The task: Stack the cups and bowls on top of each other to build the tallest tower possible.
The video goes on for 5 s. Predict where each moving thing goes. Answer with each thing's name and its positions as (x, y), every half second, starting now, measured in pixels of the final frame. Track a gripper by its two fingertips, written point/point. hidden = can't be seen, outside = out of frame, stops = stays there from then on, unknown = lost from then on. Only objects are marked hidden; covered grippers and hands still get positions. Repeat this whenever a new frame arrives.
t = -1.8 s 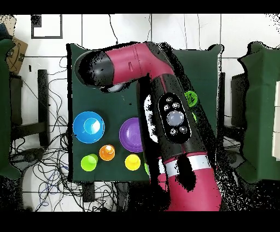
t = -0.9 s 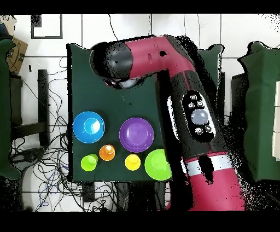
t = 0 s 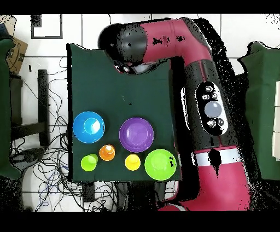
gripper: (130, 65)/(139, 59) (145, 59)/(154, 53) (158, 61)/(166, 53) (163, 62)/(170, 55) (170, 61)/(177, 53) (185, 60)/(193, 52) (189, 62)/(197, 54) (180, 68)/(187, 60) (174, 69)/(181, 61) stops

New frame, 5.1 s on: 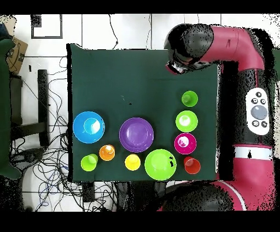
gripper: (176, 69)/(182, 61) (177, 71)/(184, 63) (177, 73)/(183, 66) (177, 75)/(183, 68) (177, 76)/(183, 68) (183, 81)/(189, 73) (199, 86)/(205, 79) (201, 87)/(208, 80) (196, 91)/(202, 83) (190, 93)/(196, 85) (182, 94)/(188, 87)

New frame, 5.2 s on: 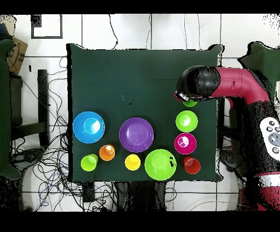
gripper: (180, 94)/(186, 87) (179, 94)/(184, 87) (178, 94)/(183, 87) (178, 95)/(183, 87) (178, 95)/(183, 88) (178, 97)/(183, 90) (178, 97)/(182, 89) (178, 96)/(183, 89) (181, 96)/(186, 88) (187, 95)/(192, 88) (190, 98)/(195, 91)

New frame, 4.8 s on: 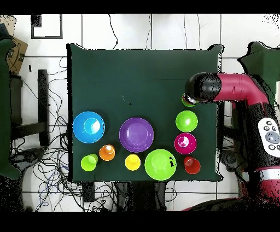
gripper: (189, 97)/(194, 89) (191, 100)/(196, 92) (189, 104)/(194, 97) (185, 110)/(189, 103) (182, 112)/(186, 105) (181, 115)/(185, 108) (183, 117)/(186, 110) (183, 114)/(186, 107) (181, 114)/(185, 107) (183, 113)/(186, 106) (183, 109)/(187, 102)

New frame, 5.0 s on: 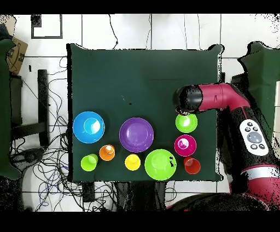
gripper: (183, 109)/(187, 102) (182, 110)/(186, 102) (180, 112)/(184, 104) (180, 107)/(180, 107) (181, 107)/(181, 107) (178, 106)/(178, 106) (173, 103)/(173, 103) (158, 96)/(158, 96) (142, 94)/(142, 94) (135, 95)/(135, 95) (137, 91)/(137, 91)

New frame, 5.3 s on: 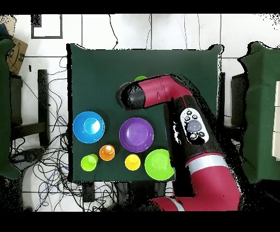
green cup: (141, 84) (144, 84) (143, 85) (142, 85) (142, 87) (144, 87) stops
gripper: (139, 92)/(139, 92) (142, 93)/(142, 93) (142, 93)/(142, 93) (141, 93)/(141, 93) (140, 95)/(140, 95) (143, 95)/(143, 95) stops

